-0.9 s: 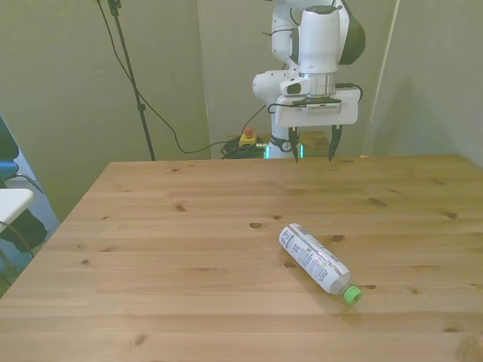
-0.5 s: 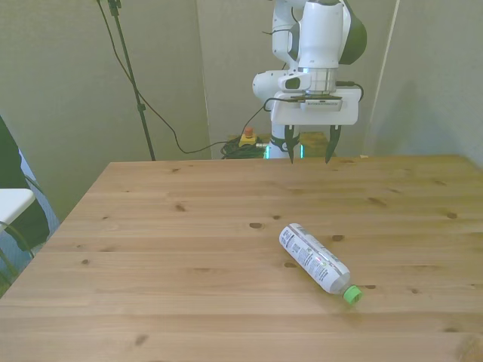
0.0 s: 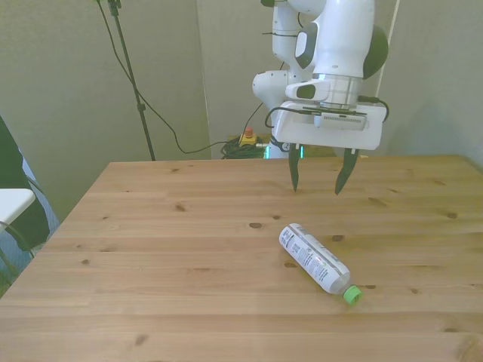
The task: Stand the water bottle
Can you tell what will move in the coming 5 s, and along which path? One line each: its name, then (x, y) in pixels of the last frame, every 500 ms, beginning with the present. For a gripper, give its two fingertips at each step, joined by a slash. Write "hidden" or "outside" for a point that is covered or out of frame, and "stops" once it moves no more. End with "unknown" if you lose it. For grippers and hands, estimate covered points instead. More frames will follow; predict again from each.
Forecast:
white plastic bottle with green cap: (317, 261) (317, 261) (317, 261) (317, 261) (318, 260) (320, 259) (322, 258) (327, 257) (326, 242) (316, 230) (320, 244)
gripper: (296, 187)/(335, 190) (314, 241)/(358, 245) (325, 282)/(369, 286) (330, 294)/(373, 296) (327, 293)/(370, 295) (329, 293)/(355, 294) (326, 287)/(338, 288) (331, 275)/(345, 278) (328, 223)/(343, 229) (315, 194)/(329, 199) (325, 217)/(339, 222)

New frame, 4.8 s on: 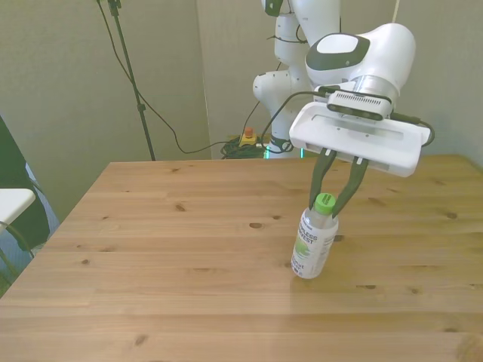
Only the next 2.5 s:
white plastic bottle with green cap: (314, 239) (329, 251) (344, 263) (354, 270) stops
gripper: (318, 207)/(332, 212) (337, 230)/(353, 234) (352, 234)/(367, 238) (346, 233)/(375, 240) (341, 193)/(390, 200) (344, 179)/(387, 183)

